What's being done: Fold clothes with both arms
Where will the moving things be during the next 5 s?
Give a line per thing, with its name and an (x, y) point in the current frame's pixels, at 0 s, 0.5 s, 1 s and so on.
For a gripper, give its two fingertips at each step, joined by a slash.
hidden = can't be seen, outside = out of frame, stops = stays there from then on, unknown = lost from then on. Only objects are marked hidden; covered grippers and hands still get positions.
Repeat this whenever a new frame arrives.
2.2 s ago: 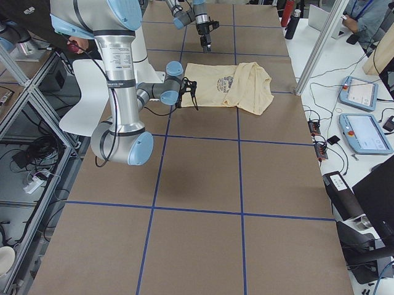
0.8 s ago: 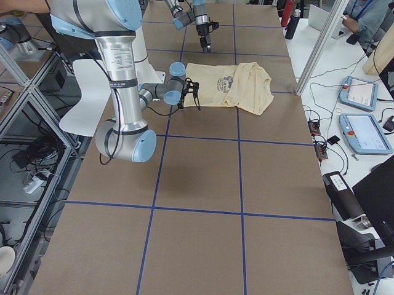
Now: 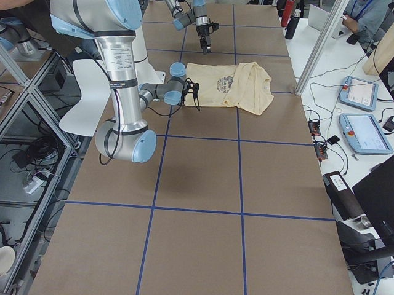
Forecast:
pale yellow T-shirt: (228, 87) (228, 87) (228, 87) (228, 87) (228, 87) (228, 86) (228, 86) (227, 87) (220, 88) (210, 88) (206, 88)
robot's left gripper: (205, 55)/(209, 54) (205, 57)/(208, 56) (197, 62)/(200, 62) (192, 61)/(196, 61) (189, 62)/(192, 64) (188, 64)/(191, 66) (189, 66)/(190, 66) (188, 64)/(188, 64) (183, 64)/(183, 64) (170, 61)/(170, 61) (164, 57)/(164, 57)
robot's right gripper: (184, 101)/(183, 105) (183, 102)/(183, 103) (184, 101)/(184, 102) (184, 101)/(184, 101) (184, 101)/(184, 101) (184, 101)/(184, 101) (184, 100)/(184, 101) (180, 101)/(180, 101) (174, 98)/(174, 99) (165, 97)/(165, 97) (161, 95)/(161, 95)

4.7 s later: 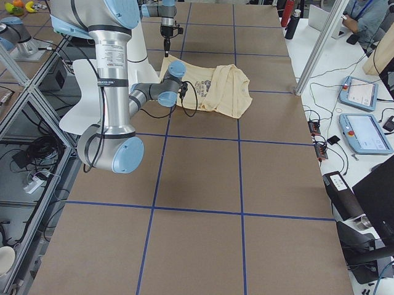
pale yellow T-shirt: (206, 88) (206, 88) (212, 88) (219, 88) (224, 87) (226, 87) (226, 89) stops
robot's left gripper: (167, 58)/(167, 58) (165, 57)/(165, 57) (186, 48)/(186, 48) (212, 48)/(212, 48) (223, 49)/(223, 49) (227, 44)/(228, 44) (232, 51)/(233, 52) (233, 62)/(234, 62) (233, 64)/(233, 64) (233, 63)/(234, 64) (234, 59)/(239, 60)
robot's right gripper: (161, 96)/(161, 96) (167, 94)/(167, 94) (191, 88)/(190, 88) (217, 87)/(217, 87) (230, 89)/(230, 90) (234, 89)/(234, 89) (238, 93)/(237, 94) (240, 97)/(240, 98) (244, 101)/(244, 102) (247, 100)/(245, 104) (248, 97)/(244, 109)

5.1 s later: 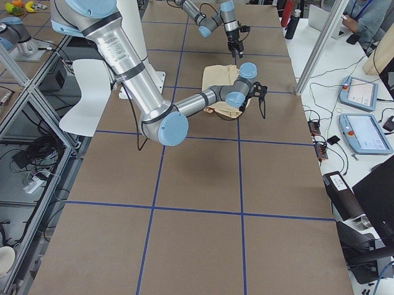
pale yellow T-shirt: (226, 90) (226, 90) (226, 90) (226, 90) (225, 91) (221, 93) (217, 95) (209, 97) (201, 100) stops
robot's left gripper: (234, 58)/(241, 59) (235, 56)/(242, 56) (235, 55)/(242, 55) (235, 55)/(242, 55) (235, 55)/(242, 55) (235, 55)/(242, 55) (235, 55)/(241, 54) (233, 54)/(240, 54) (228, 57)/(234, 57) (218, 67)/(224, 68) (218, 72)/(223, 74)
robot's right gripper: (247, 98)/(242, 110) (241, 106)/(237, 118) (239, 110)/(235, 121) (237, 110)/(234, 119) (236, 114)/(235, 115) (231, 113)/(231, 113) (213, 113)/(213, 113) (184, 109)/(183, 109) (174, 103)/(173, 106) (190, 93)/(187, 107) (198, 88)/(196, 103)

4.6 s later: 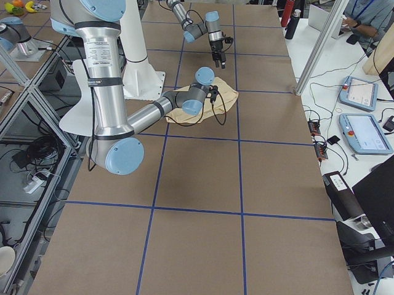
pale yellow T-shirt: (201, 100) (202, 100) (202, 100) (202, 100) (204, 99) (206, 98) (216, 92) (224, 88) (226, 88) stops
robot's left gripper: (218, 68)/(223, 69) (218, 73)/(223, 75) (215, 76)/(220, 78) (215, 79)/(219, 81) (217, 80)/(219, 81) (227, 75)/(227, 75) (238, 70)/(238, 70) (251, 72)/(251, 72) (256, 70)/(256, 70) (252, 65)/(257, 66) (238, 55)/(242, 55)
robot's right gripper: (192, 92)/(189, 107) (199, 88)/(196, 103) (200, 88)/(198, 102) (202, 87)/(199, 102) (202, 88)/(199, 102) (203, 88)/(200, 103) (204, 88)/(201, 103) (206, 88)/(203, 103) (208, 89)/(205, 104) (209, 85)/(208, 100) (207, 85)/(207, 97)

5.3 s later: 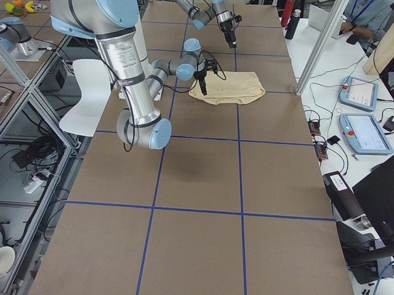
robot's right gripper: (204, 84)/(206, 95) (202, 86)/(206, 95) (199, 92)/(204, 99) (200, 94)/(205, 101) (204, 98)/(209, 105) (210, 107)/(215, 114) (218, 93)/(224, 101) (230, 85)/(236, 92) (233, 88)/(237, 93) (233, 91)/(236, 94) (234, 93)/(235, 93)

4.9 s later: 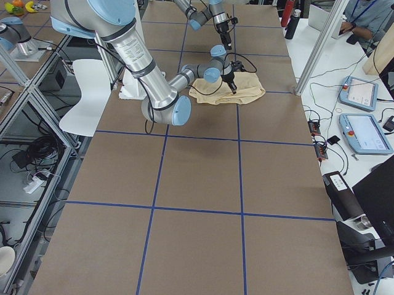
robot's right gripper: (234, 93)/(235, 94) (236, 94)/(236, 94) (238, 106)/(239, 106) (240, 103)/(243, 108) (246, 90)/(251, 98) (249, 91)/(255, 98) (249, 94)/(255, 101) (249, 96)/(255, 103) (253, 100)/(258, 107) (260, 108)/(267, 115) (267, 106)/(274, 114)

